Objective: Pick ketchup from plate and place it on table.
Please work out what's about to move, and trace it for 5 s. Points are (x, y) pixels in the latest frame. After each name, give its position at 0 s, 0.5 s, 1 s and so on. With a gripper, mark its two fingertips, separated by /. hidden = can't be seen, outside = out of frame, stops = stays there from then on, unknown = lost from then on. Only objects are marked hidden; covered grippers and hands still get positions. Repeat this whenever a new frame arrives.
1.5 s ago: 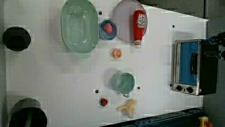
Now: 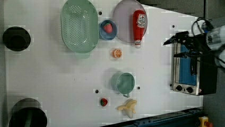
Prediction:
red ketchup bottle: (139, 27) (139, 27) (139, 27) (139, 26) (139, 25) (140, 23) (146, 24) (170, 29) (182, 38) (168, 50) (154, 62)
black robot gripper: (163, 45)/(173, 56) (149, 38)/(160, 44) (137, 36)/(148, 40) (132, 32)/(143, 35) (130, 26)/(140, 29) (131, 24)/(141, 27) (138, 25)/(148, 27) (161, 29)/(170, 32) (172, 38)/(181, 41) (161, 50)/(170, 54) (149, 62)/(159, 66)

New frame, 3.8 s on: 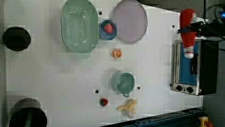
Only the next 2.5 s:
red ketchup bottle: (188, 32) (174, 44) (161, 56) (147, 69) stops
black robot gripper: (178, 32)/(187, 35) (166, 44)/(176, 48) (155, 56)/(164, 60) (144, 69)/(153, 72) (180, 53)/(186, 63) (205, 43)/(208, 57)

